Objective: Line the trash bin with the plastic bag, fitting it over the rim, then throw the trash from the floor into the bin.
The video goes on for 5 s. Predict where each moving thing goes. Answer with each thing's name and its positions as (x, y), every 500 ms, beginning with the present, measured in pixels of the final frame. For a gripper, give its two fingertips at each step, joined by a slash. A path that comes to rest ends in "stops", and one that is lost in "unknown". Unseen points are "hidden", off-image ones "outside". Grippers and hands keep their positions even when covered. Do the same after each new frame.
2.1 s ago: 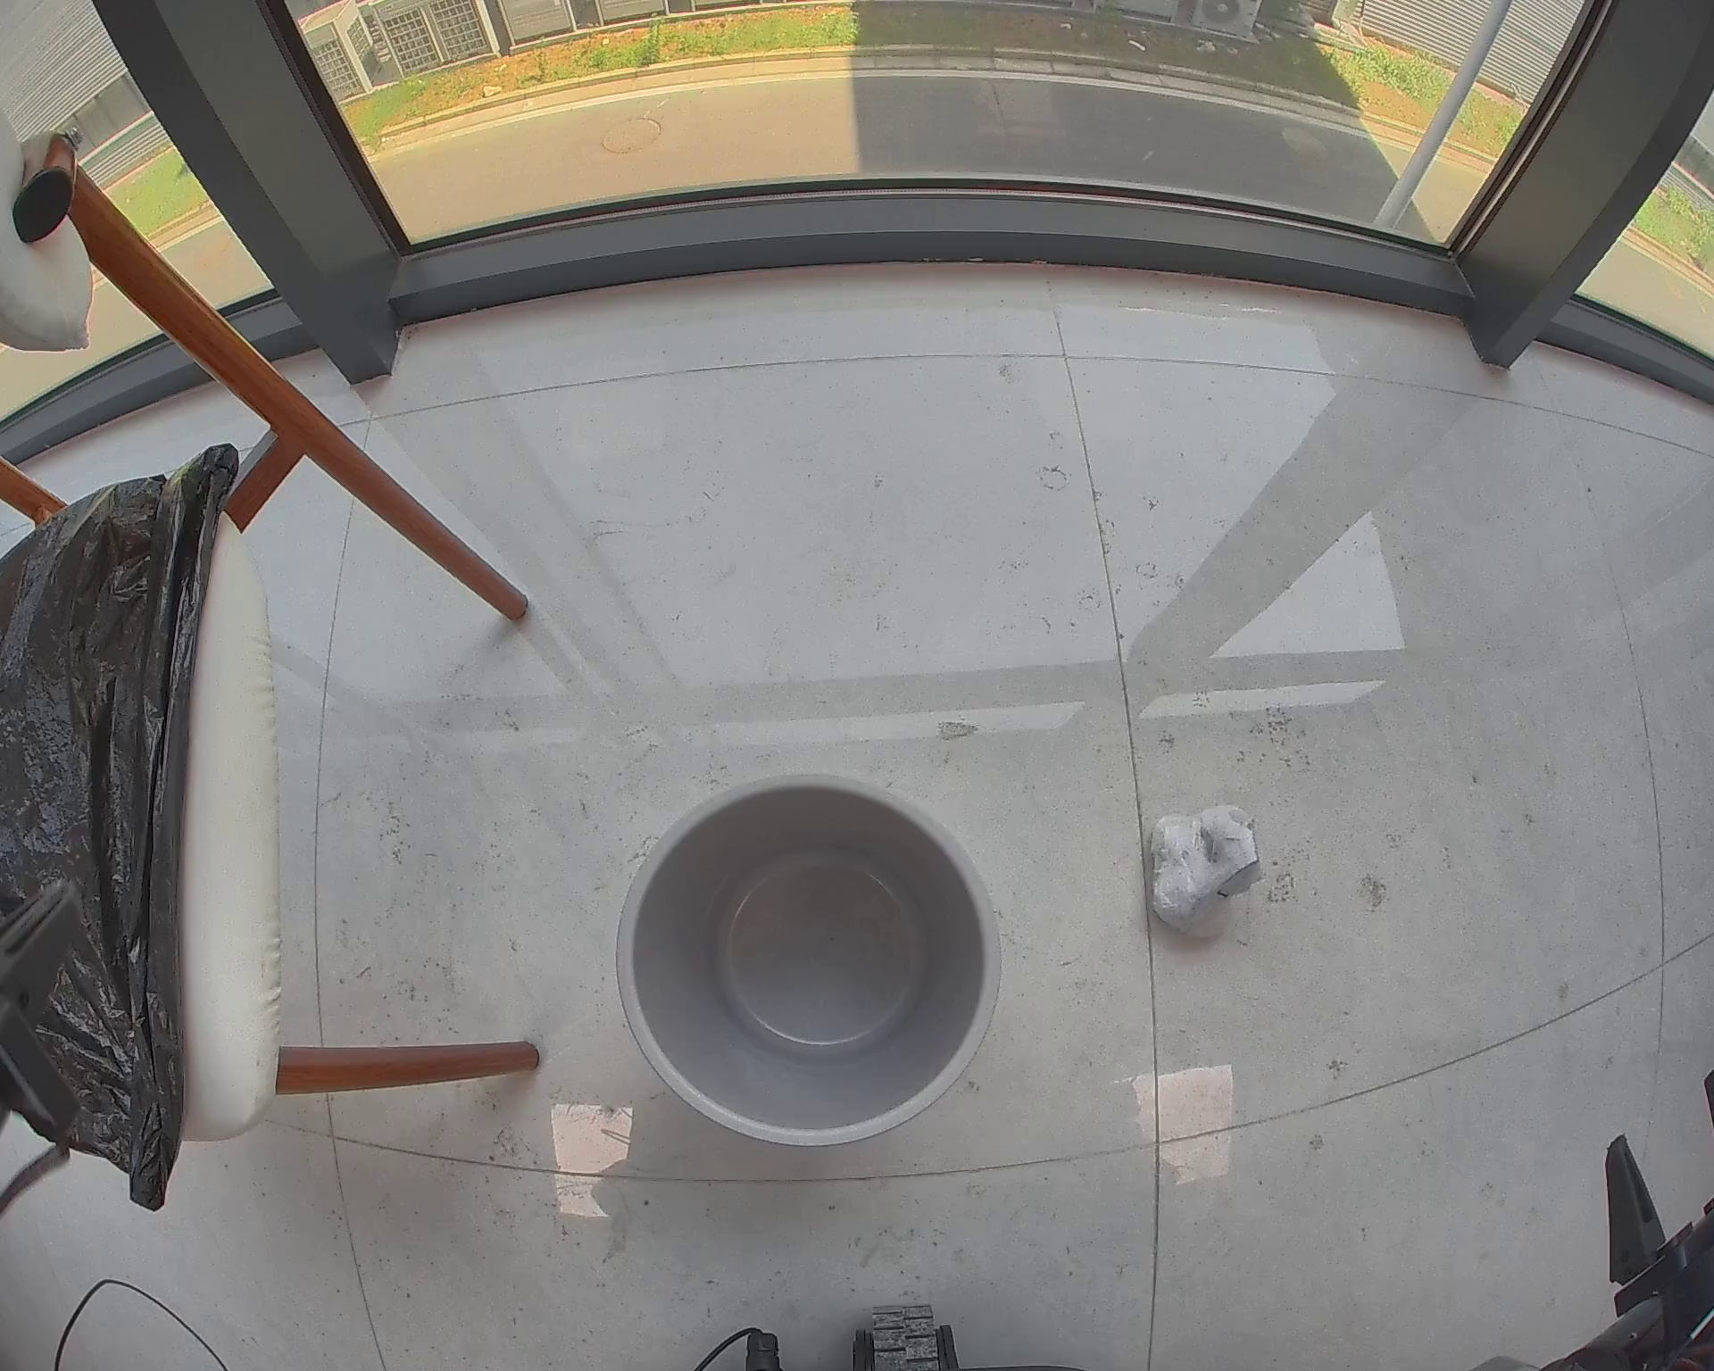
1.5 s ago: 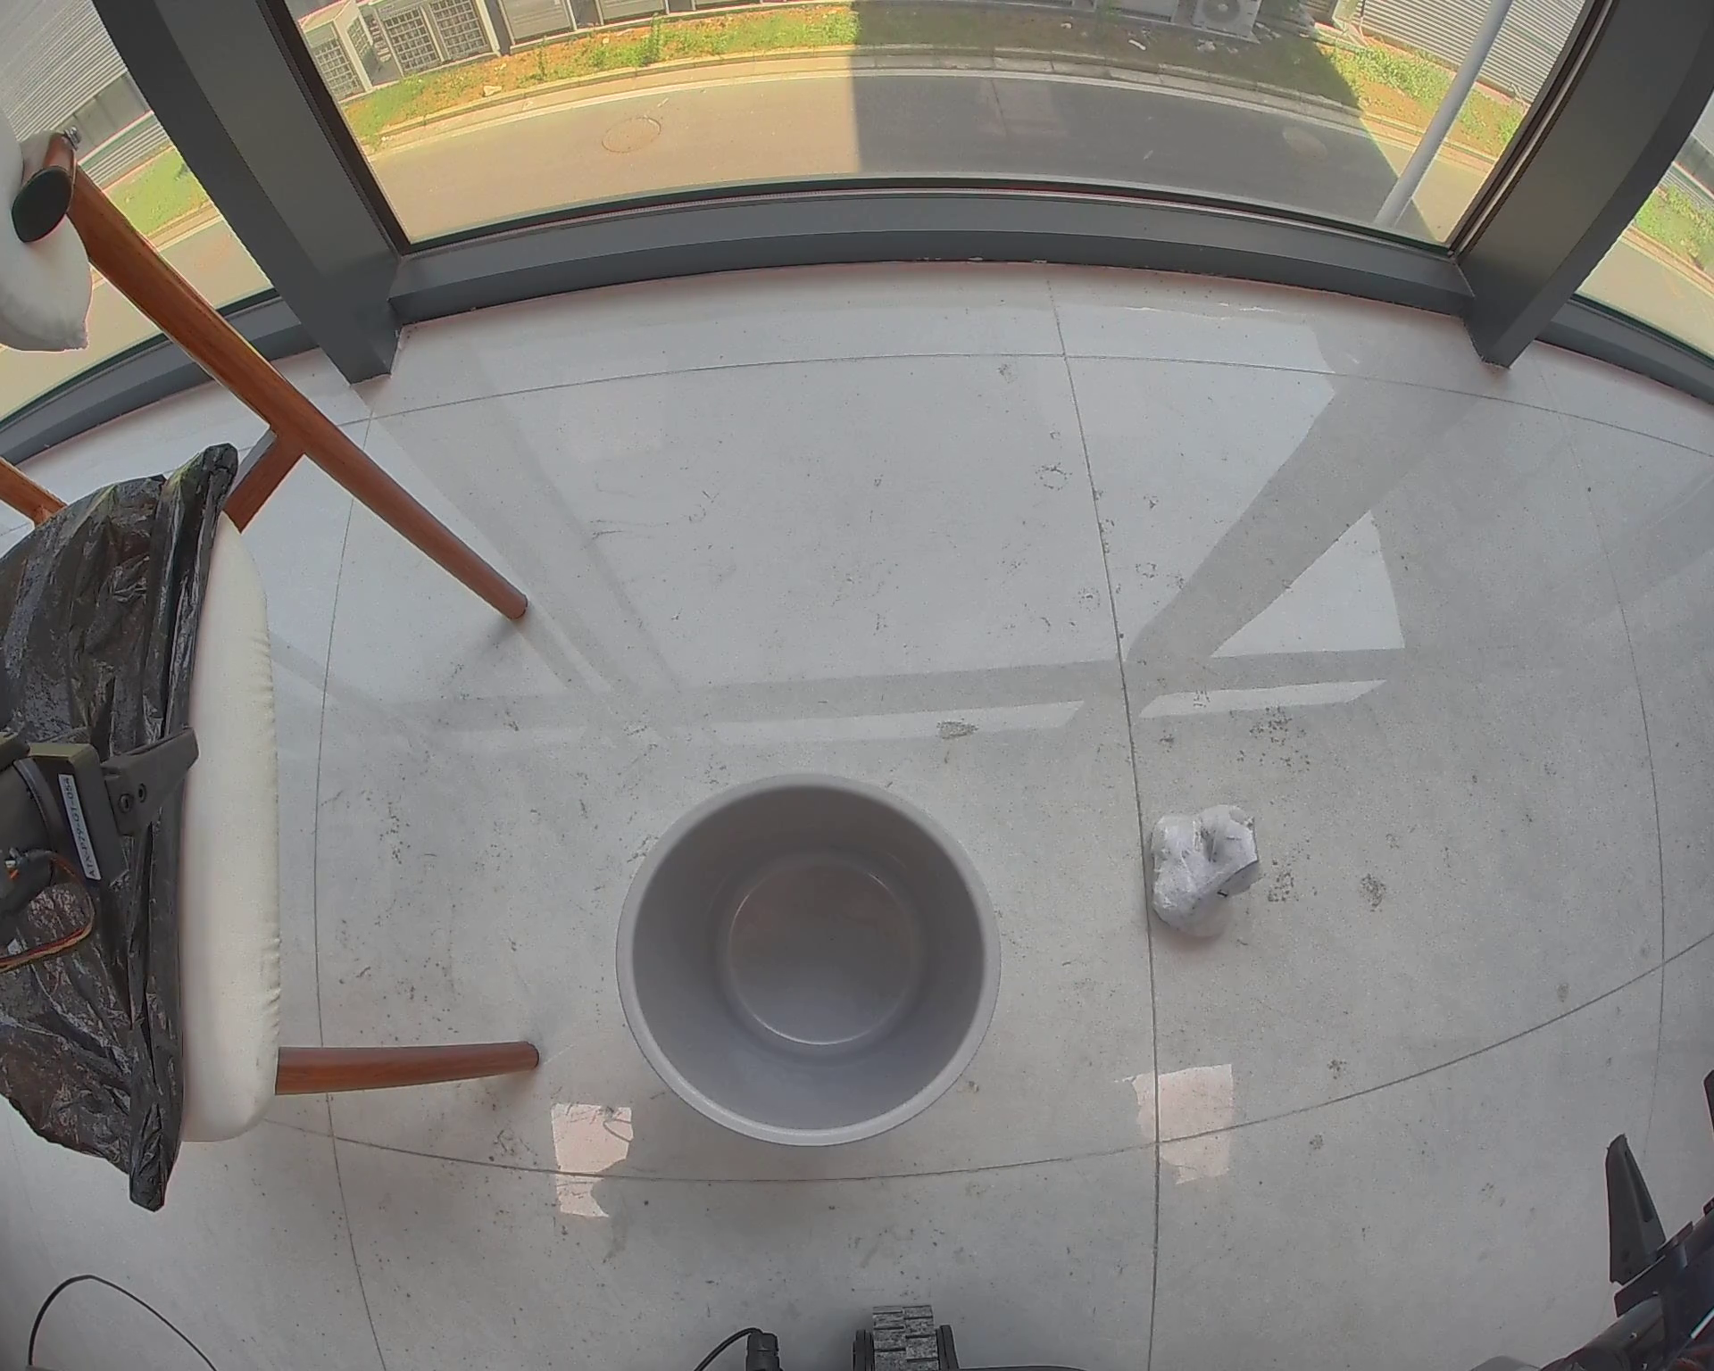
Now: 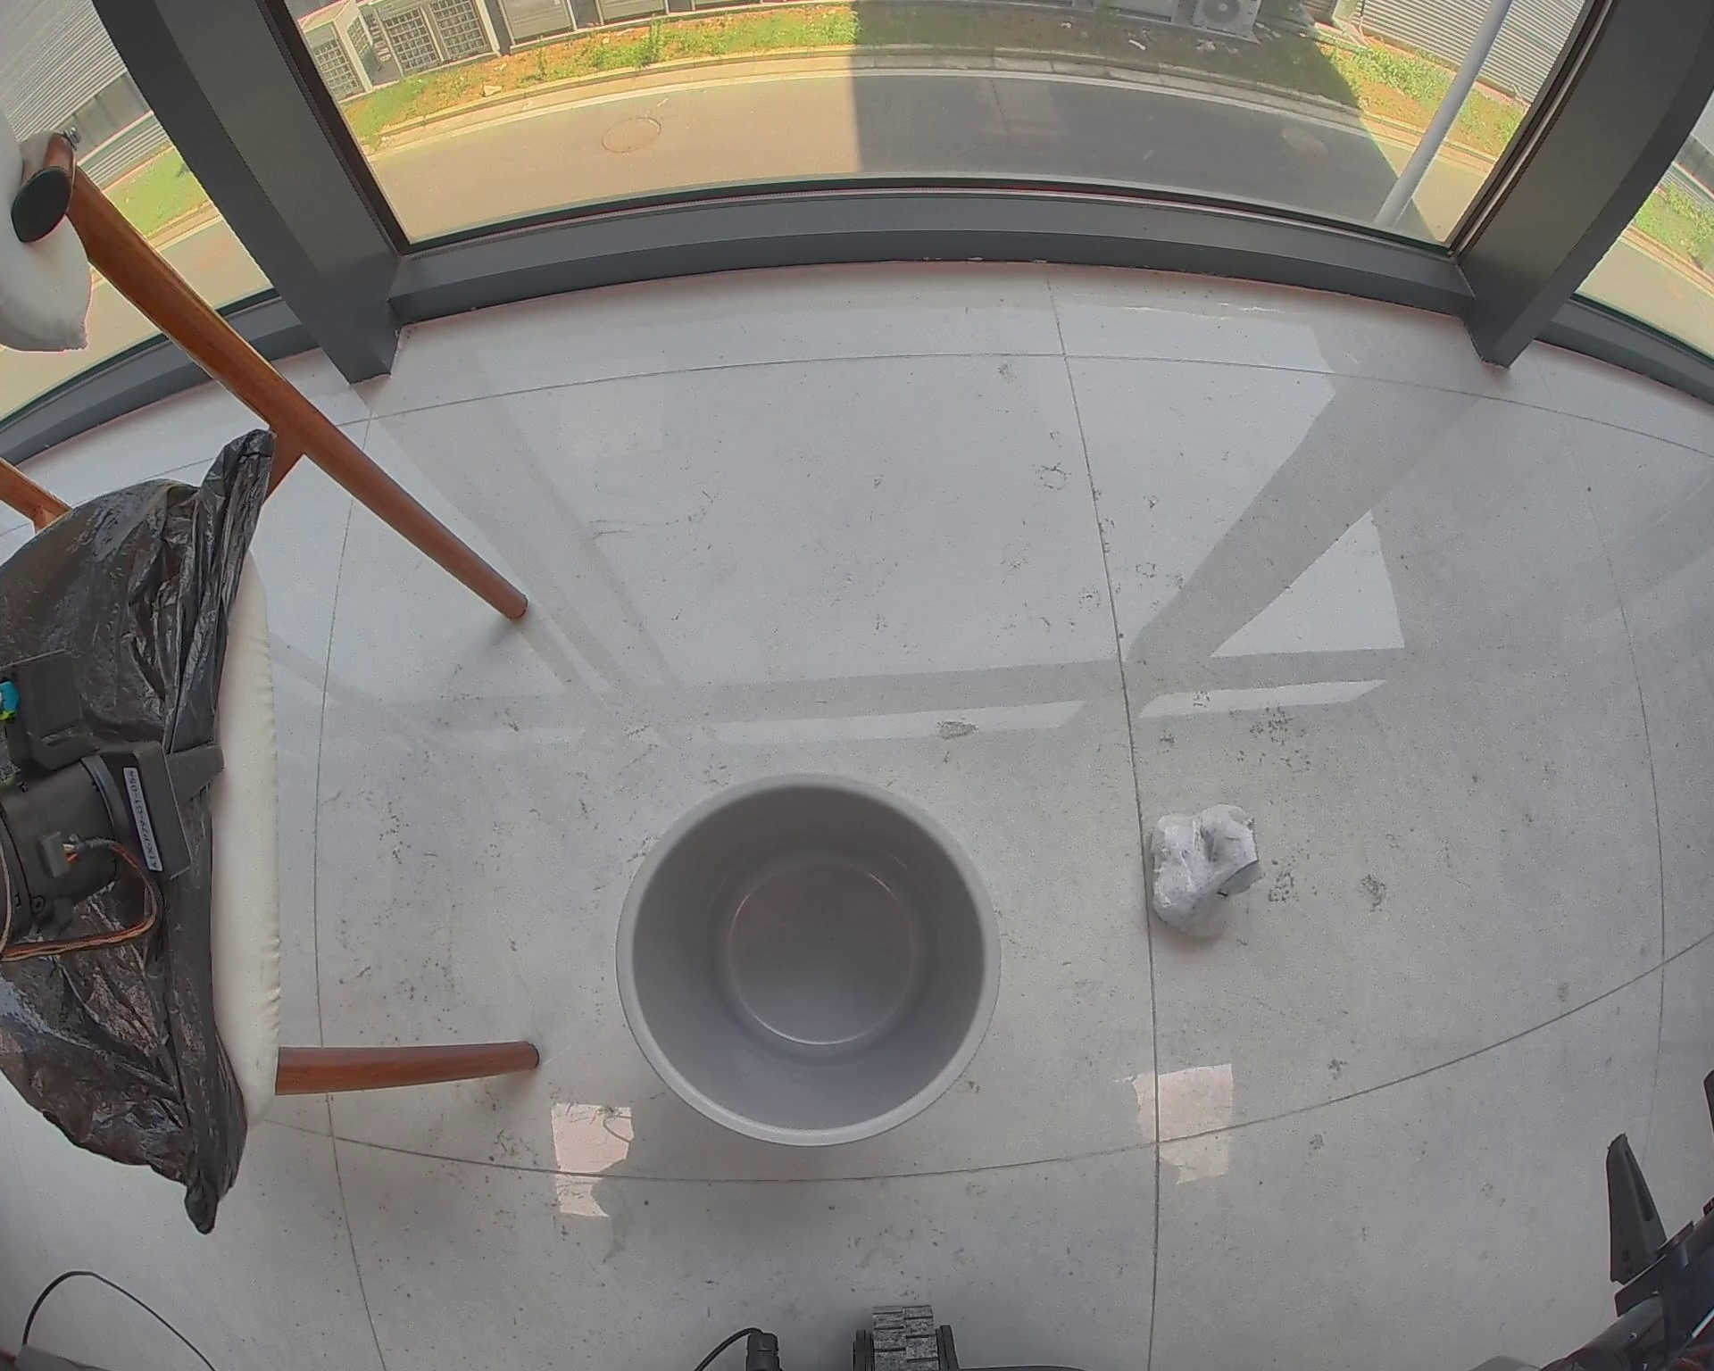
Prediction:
black plastic bag: (107, 803) (187, 845) (314, 821) (509, 696) (598, 766) (687, 835) (777, 905) (733, 940) (761, 938) (804, 878) (787, 838)
robot's left gripper: (206, 757)/(214, 756) (303, 784)/(306, 780) (398, 747)/(393, 741) (643, 773)/(640, 766) (852, 876)/(856, 872) (822, 780)/(825, 775) (729, 901)/(732, 897) (628, 1026)/(629, 1025) (674, 1080)/(677, 1081) (750, 876)/(755, 877) (708, 893)/(716, 894)
robot's right gripper: (1618, 1144)/(1707, 1085) (1618, 1144)/(1708, 1085) (1618, 1144)/(1707, 1085) (1618, 1144)/(1707, 1085) (1616, 1145)/(1706, 1085) (1618, 1144)/(1707, 1085) (1616, 1145)/(1705, 1085) (1610, 1147)/(1700, 1087) (1609, 1146)/(1699, 1087) (1611, 1147)/(1702, 1087) (1696, 1003)/outside

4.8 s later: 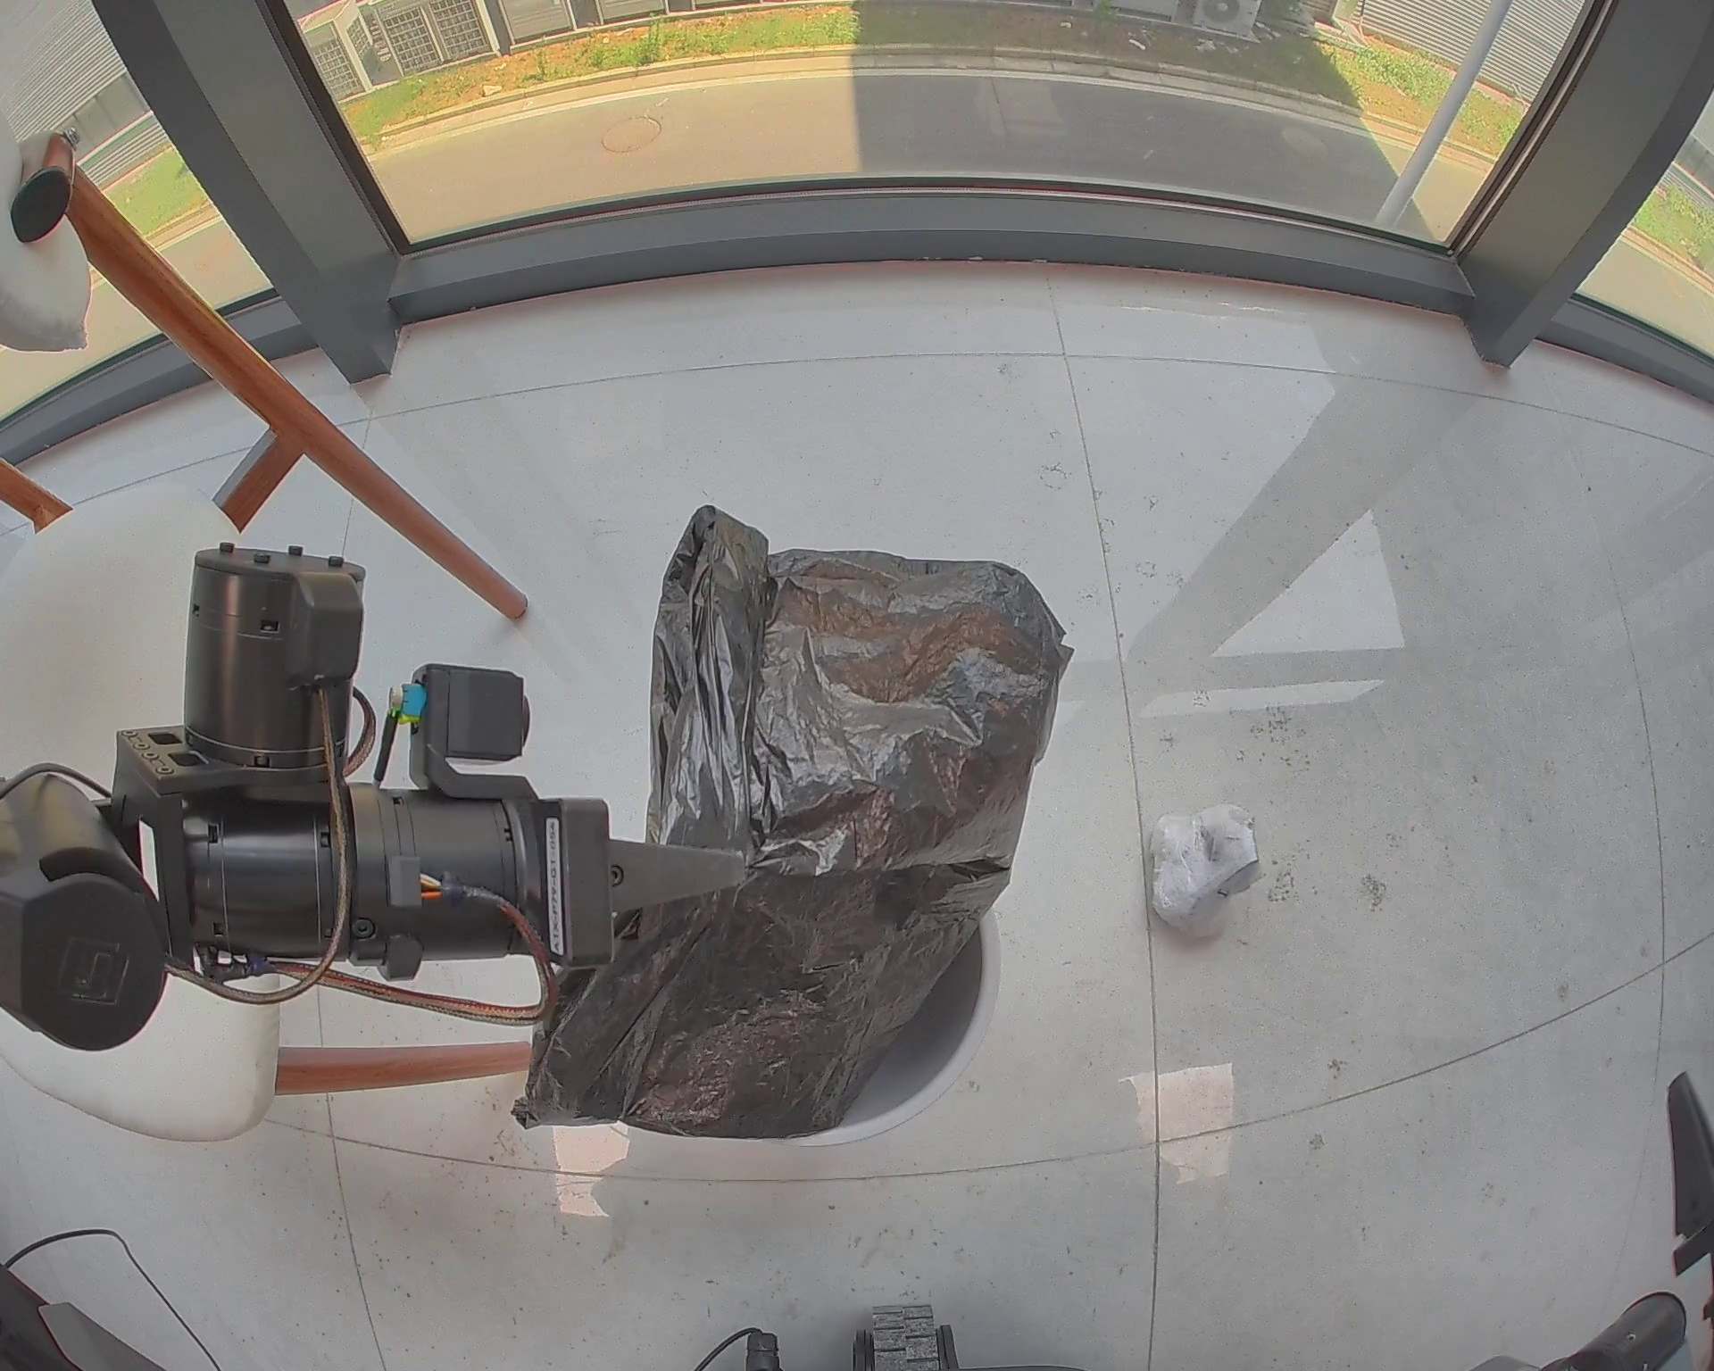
black plastic bag: (804, 843) (763, 830) (737, 837) (710, 843) (721, 860) (726, 870) (737, 864) (753, 858) (821, 892) (837, 924) (845, 924)
robot's left gripper: (727, 861)/(734, 861) (664, 891)/(672, 893) (585, 883)/(594, 888) (598, 965)/(608, 971) (597, 985)/(607, 993) (592, 976)/(602, 984) (645, 921)/(655, 927) (633, 914)/(644, 922) (764, 1034)/(774, 1045) (811, 1091)/(820, 1102) (818, 1083)/(828, 1094)
robot's right gripper: (1672, 1087)/outside (1632, 844)/(1662, 861) (1309, 648)/(1355, 703) (1074, 661)/(1077, 667) (920, 737)/(923, 740) (913, 1014)/(917, 1015) (968, 1060)/(972, 1060) (1145, 927)/(1148, 928) (1160, 843)/(1229, 886) (1056, 668)/(1180, 757) (977, 835)/(1125, 867)

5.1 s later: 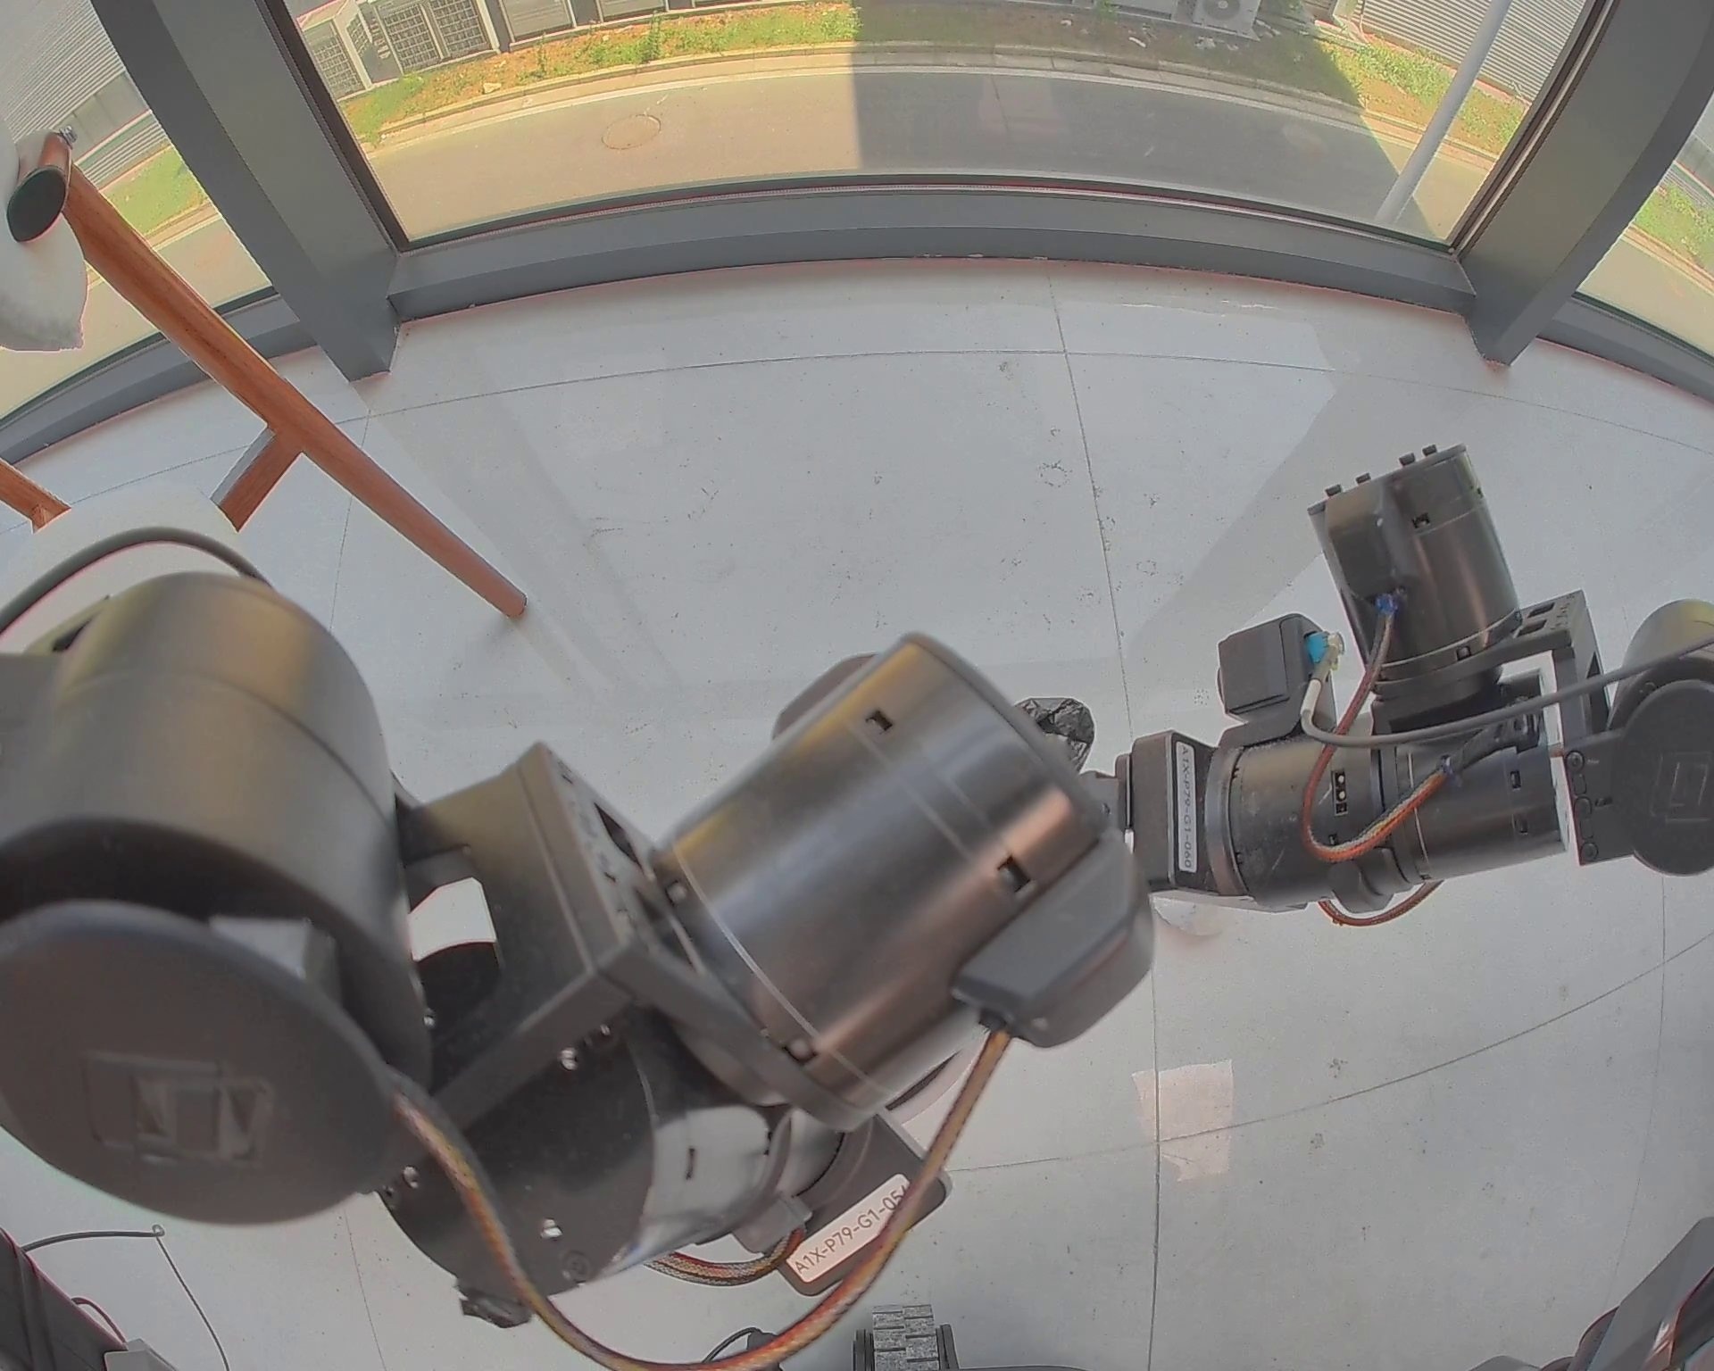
robot's left gripper: (820, 1081)/(829, 1092) (825, 1075)/(835, 1086) (821, 1053)/(832, 1064) (852, 994)/(863, 1002) (747, 973)/(935, 1077) (700, 886)/(907, 954) (709, 907)/(850, 1036) (680, 874)/(785, 1007) (674, 919)/(760, 1040) (729, 1005)/(733, 1011) (784, 1146)/(789, 1153)
robot's right gripper: (975, 851)/(1123, 878) (969, 880)/(1113, 899) (1008, 851)/(1015, 852) (974, 849)/(981, 849) (989, 875)/(995, 875) (1023, 920)/(1029, 919) (1032, 937)/(1038, 936) (1036, 926)/(1042, 925) (1047, 917)/(1053, 916) (1030, 859)/(1036, 859) (960, 828)/(966, 828)

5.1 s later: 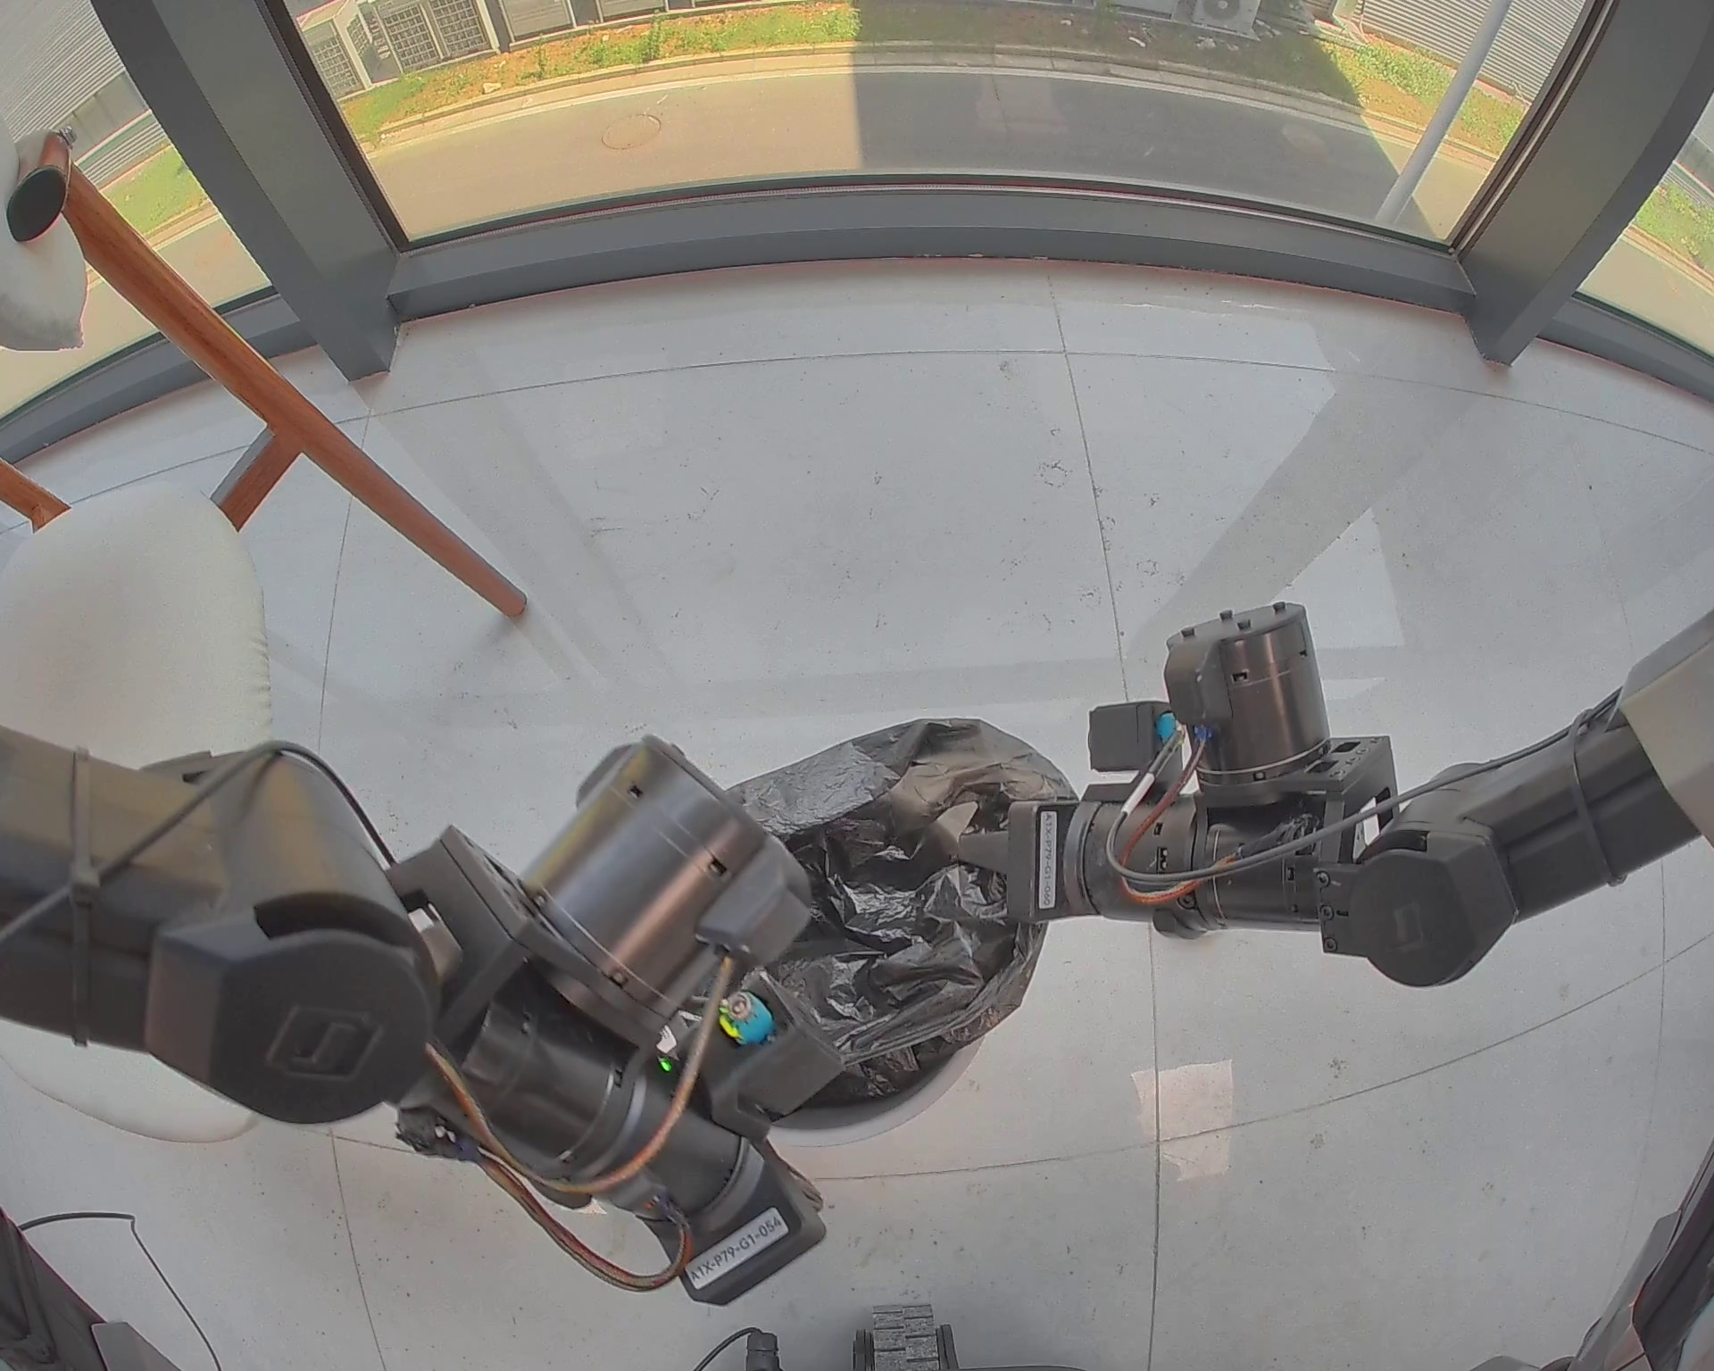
black plastic bag: (830, 916) (852, 937) (852, 937) (855, 937) (868, 961) (876, 998) (865, 1015) (849, 1012) (846, 1012) (846, 1012) (844, 992)
robot's left gripper: (801, 1193)/(806, 1200) (802, 1133)/(807, 1140) (719, 1019)/(819, 1160) (721, 1004)/(809, 1126) (783, 1126)/(787, 1132) (813, 1213)/(817, 1219) (794, 1210)/(822, 1252) (774, 1015)/(919, 1121) (712, 868)/(840, 961) (721, 862)/(839, 948) (722, 866)/(836, 947)
robot's right gripper: (965, 855)/(971, 855) (1029, 926)/(1034, 925) (1045, 921)/(1050, 919) (1041, 906)/(1046, 904) (1053, 864)/(1058, 863) (1029, 921)/(1034, 919) (1061, 969)/(1066, 967) stops

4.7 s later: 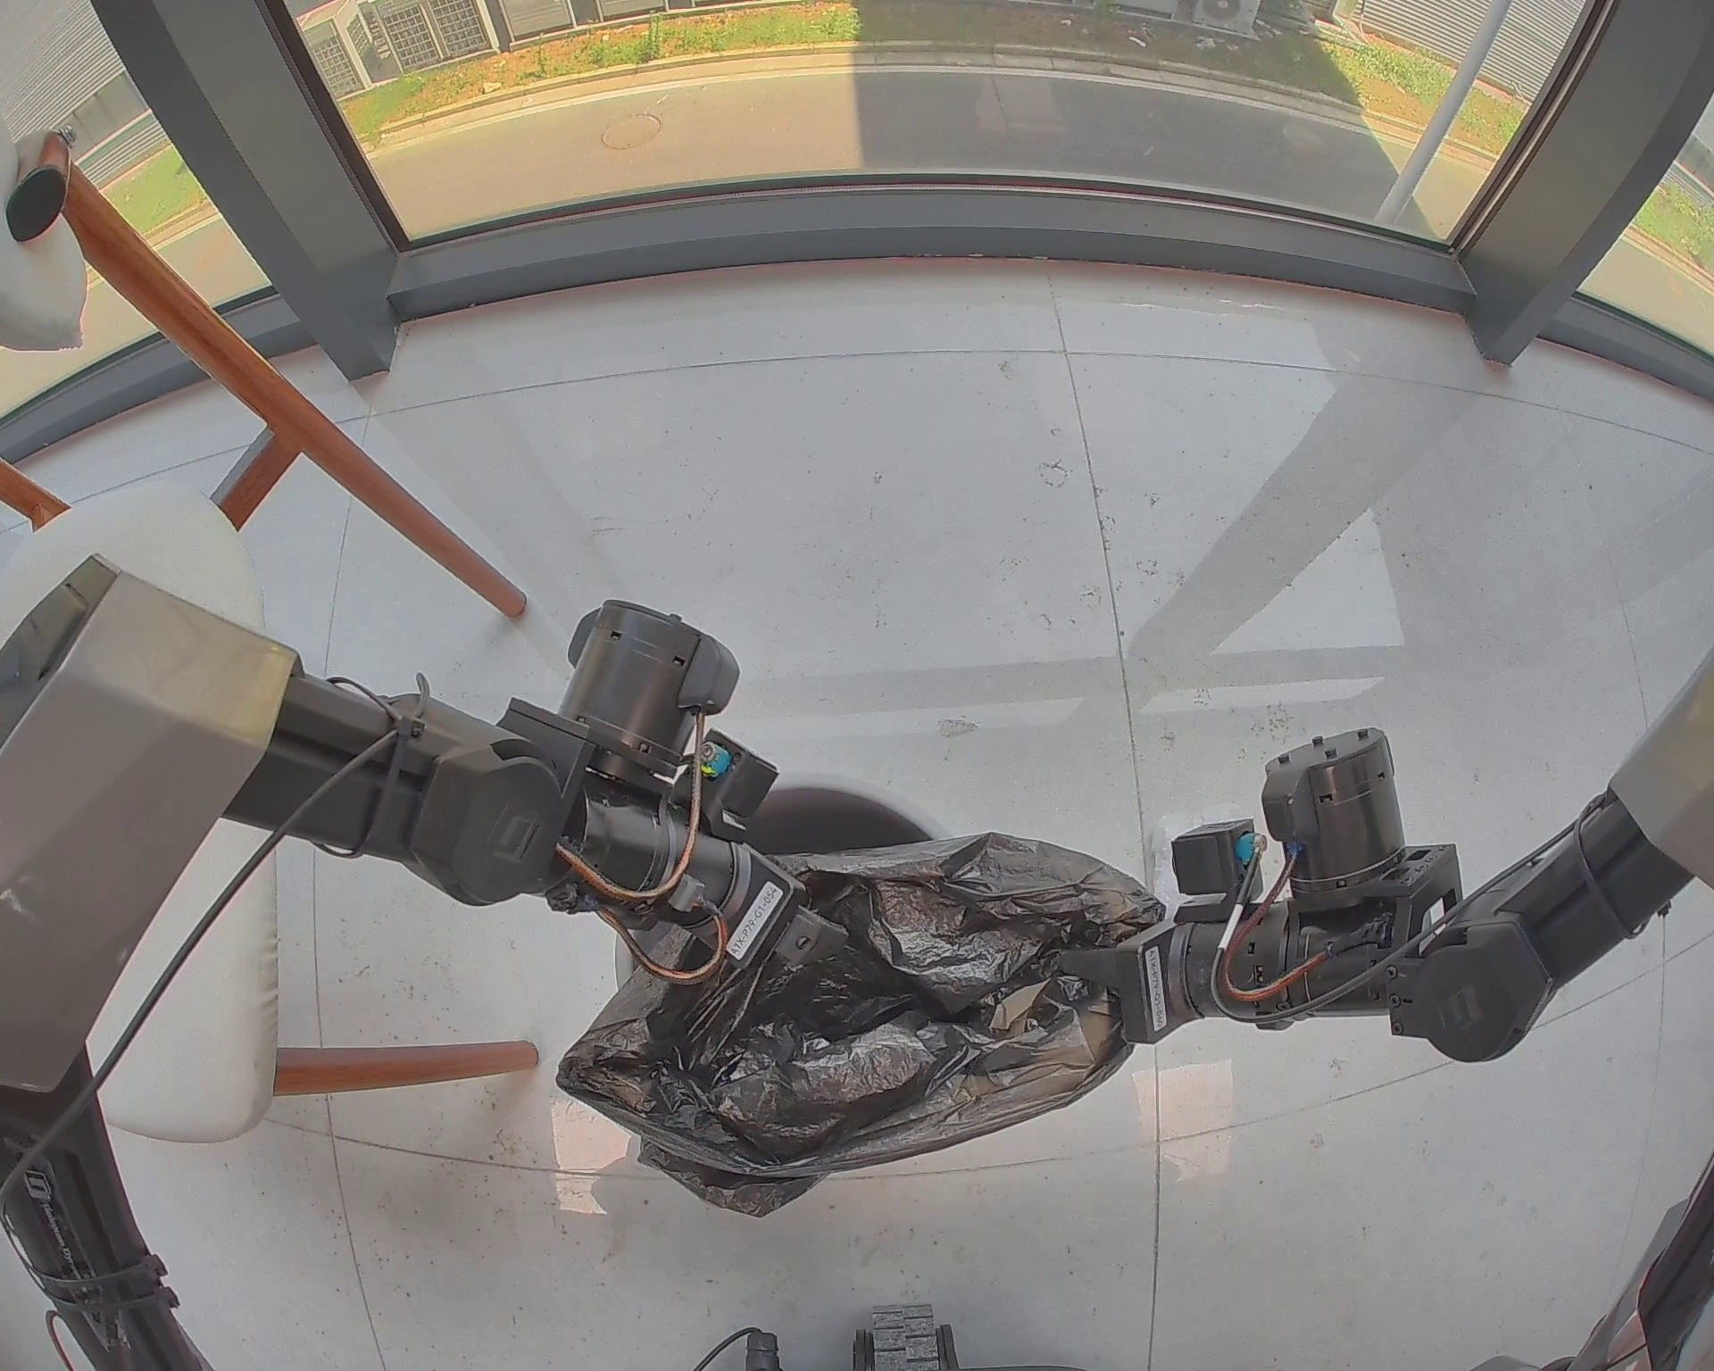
black plastic bag: (846, 1012) (842, 979) (838, 946) (833, 922) (826, 911) (818, 899) stops
robot's left gripper: (717, 851)/(833, 935) (742, 890)/(820, 946) (762, 871)/(768, 874) (707, 760)/(713, 762) (690, 756)/(697, 759) (684, 775)/(696, 780) (570, 807)/(707, 869) (536, 896)/(701, 937) (608, 1012)/(762, 910) (704, 1104)/(817, 971) (676, 1027)/(763, 890)
robot's right gripper: (1067, 967)/(1072, 965) (1069, 962)/(1074, 960) (1075, 950)/(1079, 948) (1064, 855)/(1068, 853) (1042, 875)/(1116, 849) (1075, 956)/(1170, 920) (1068, 985)/(1165, 959) (1008, 995)/(1119, 1004) (991, 977)/(1109, 997) (955, 975)/(1078, 995) (952, 978)/(1075, 998)

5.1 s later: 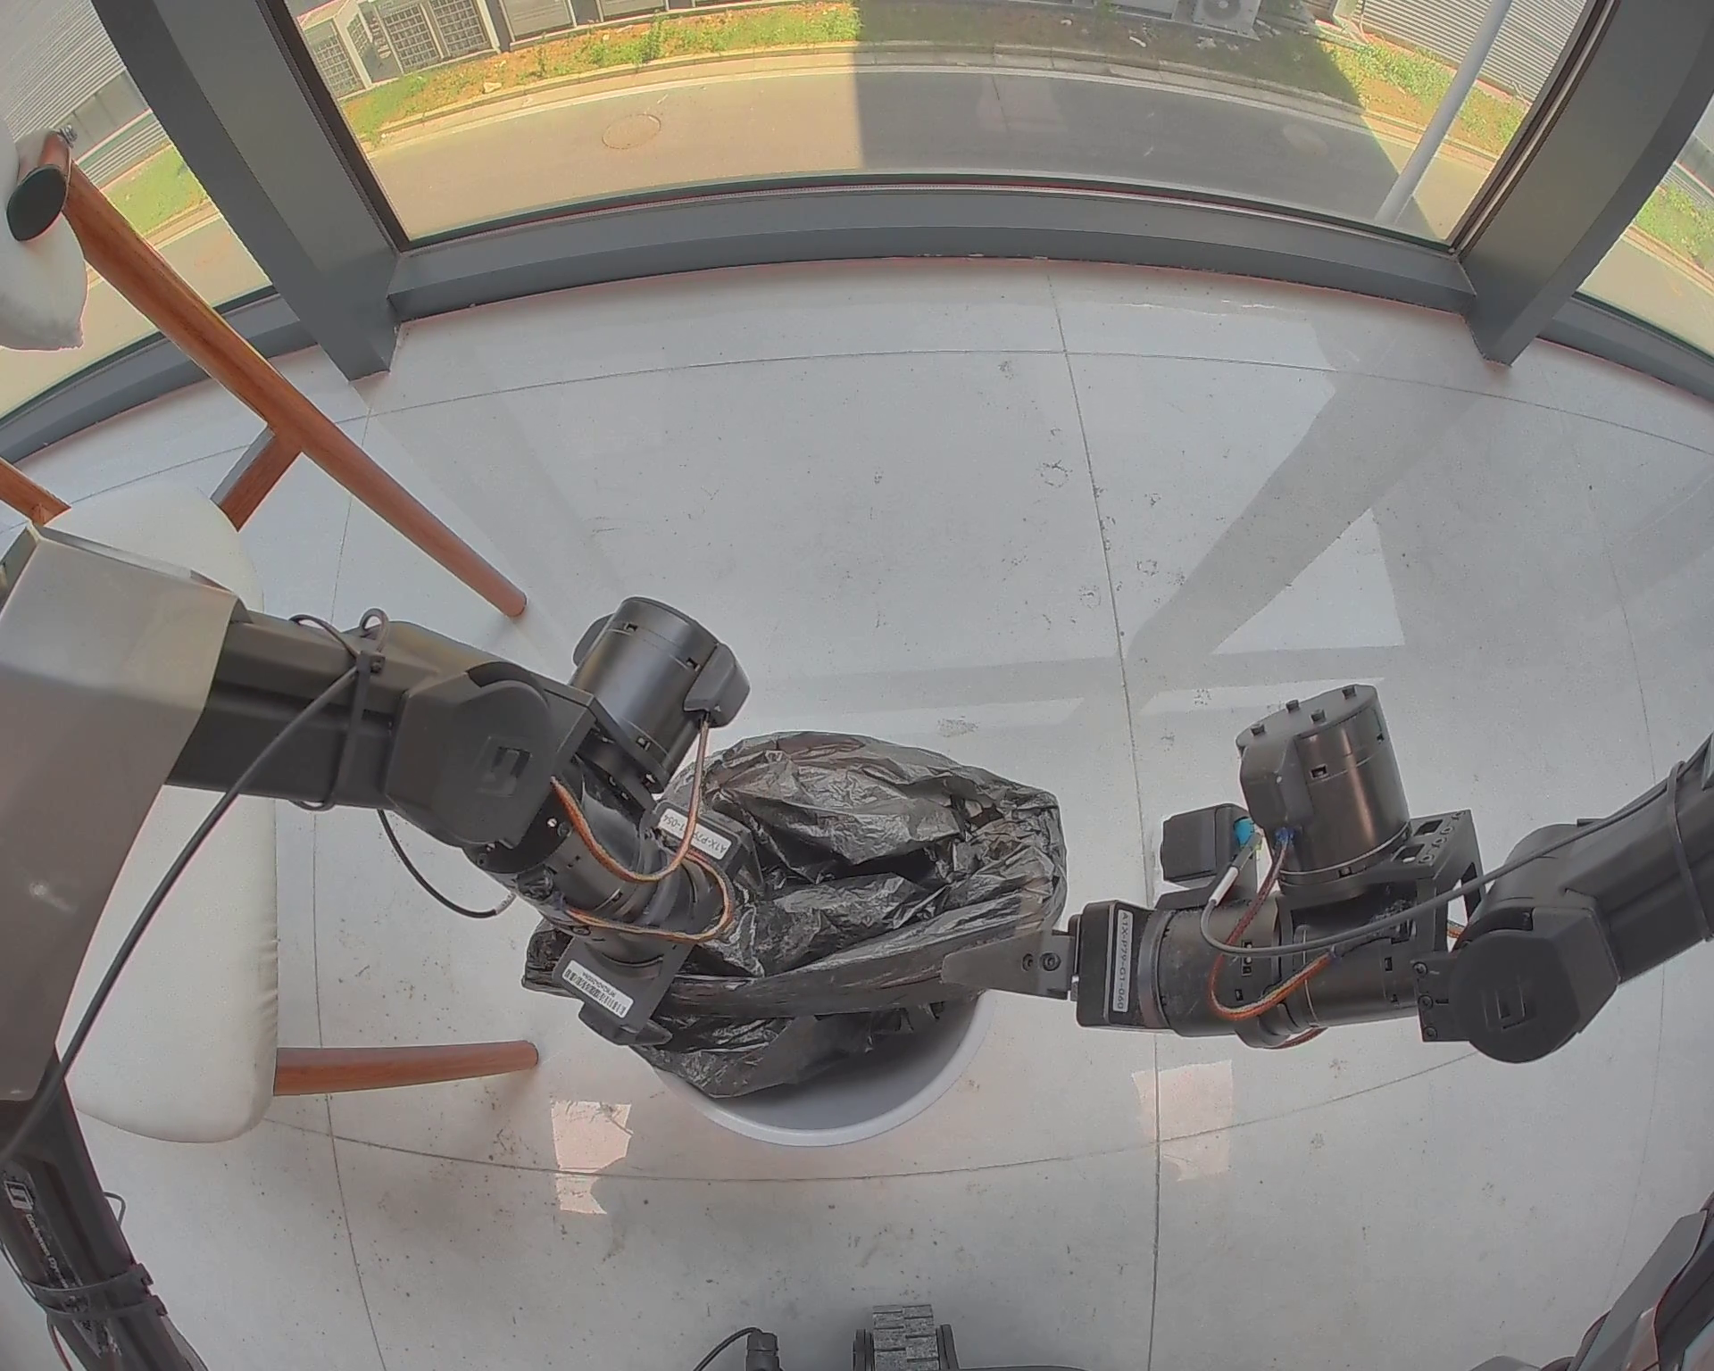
black plastic bag: (809, 905) (806, 910) (804, 910) (805, 916) (803, 933) (799, 950) (813, 979) (820, 979) stops
robot's left gripper: (664, 1025)/(748, 891) (705, 995)/(709, 989) (707, 995)/(710, 990) (706, 991)/(710, 985) (674, 1109)/(680, 1105) (655, 1135)/(661, 1130) (664, 1175)/(670, 1171) (610, 1221)/(721, 1162) (528, 1214)/(673, 1146) (509, 1183)/(650, 1119) (491, 1193)/(623, 1130)
robot's right gripper: (951, 978)/(1075, 998) (931, 941)/(1053, 979) (866, 930)/(998, 1003) (909, 990)/(935, 1003) (946, 1074)/(953, 1077) (923, 1126)/(930, 1127) (908, 1200)/(1067, 1221) (959, 1181)/(1116, 1205) (1000, 1077)/(1148, 1120) (969, 1054)/(1115, 1089) (996, 1066)/(1135, 1096)

